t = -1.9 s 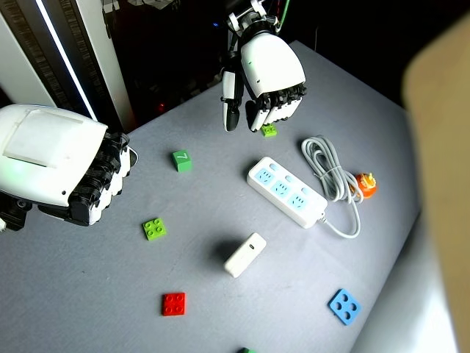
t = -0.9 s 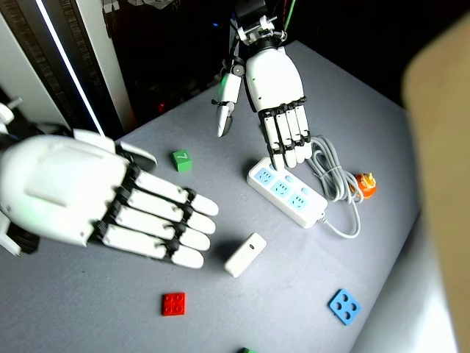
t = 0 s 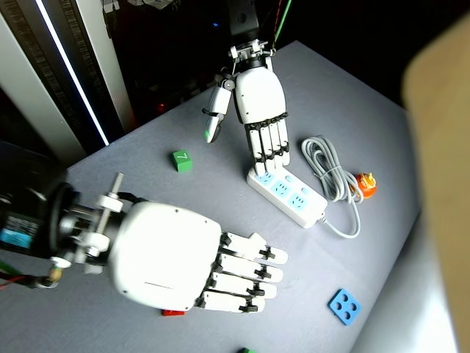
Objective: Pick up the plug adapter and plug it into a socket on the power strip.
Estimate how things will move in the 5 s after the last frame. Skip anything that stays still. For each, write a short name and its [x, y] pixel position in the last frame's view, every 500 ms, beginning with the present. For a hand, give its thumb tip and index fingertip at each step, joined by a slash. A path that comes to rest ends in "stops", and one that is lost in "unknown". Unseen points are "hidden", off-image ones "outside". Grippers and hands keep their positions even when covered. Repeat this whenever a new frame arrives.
left robot hand: [202, 235]/[286, 258] [232, 238]/[310, 265] [233, 242]/[307, 271] [229, 245]/[297, 272] [232, 245]/[295, 269] [234, 247]/[293, 271] [235, 247]/[287, 269] [236, 248]/[281, 265] [237, 249]/[270, 261] [235, 247]/[257, 257] [233, 248]/[257, 256]

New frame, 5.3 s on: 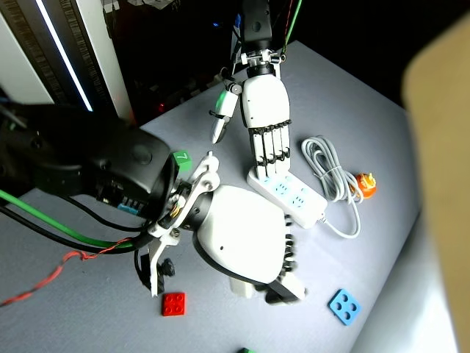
white plug adapter: [246, 268] [261, 252] [272, 238] [259, 232] [286, 219] [308, 207] [309, 201] [303, 199] stops
left robot hand: [236, 254]/[262, 260] [251, 236]/[278, 244] [254, 219]/[281, 228] [249, 217]/[273, 228] [273, 208]/[300, 219] [292, 197]/[321, 207] [296, 192]/[322, 201] [292, 192]/[317, 200] stops

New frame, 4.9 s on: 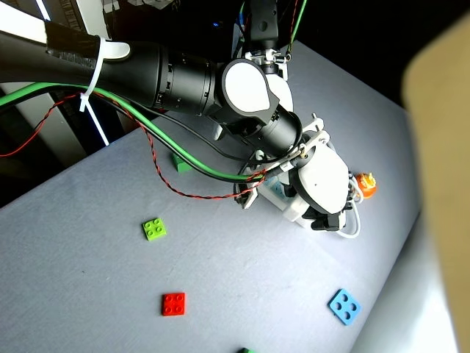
left robot hand: [290, 193]/[315, 200] [290, 194]/[315, 201] [291, 195]/[315, 202] [292, 194]/[316, 202] [294, 193]/[317, 201] [293, 194]/[317, 200] [293, 194]/[317, 200] [293, 193]/[319, 199] [293, 188]/[325, 198] [294, 184]/[331, 197] [295, 177]/[352, 191]

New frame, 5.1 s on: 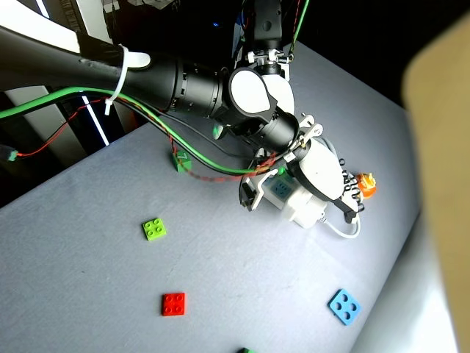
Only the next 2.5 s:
left robot hand: [295, 176]/[355, 190] [305, 171]/[370, 184] [268, 173]/[336, 179] [226, 170]/[272, 178] [184, 168]/[207, 177] [150, 165]/[156, 176]
right robot hand: [217, 138]/[262, 178] [218, 138]/[261, 177] [215, 131]/[258, 179] [240, 132]/[274, 161] [265, 132]/[290, 144] [285, 133]/[303, 130]

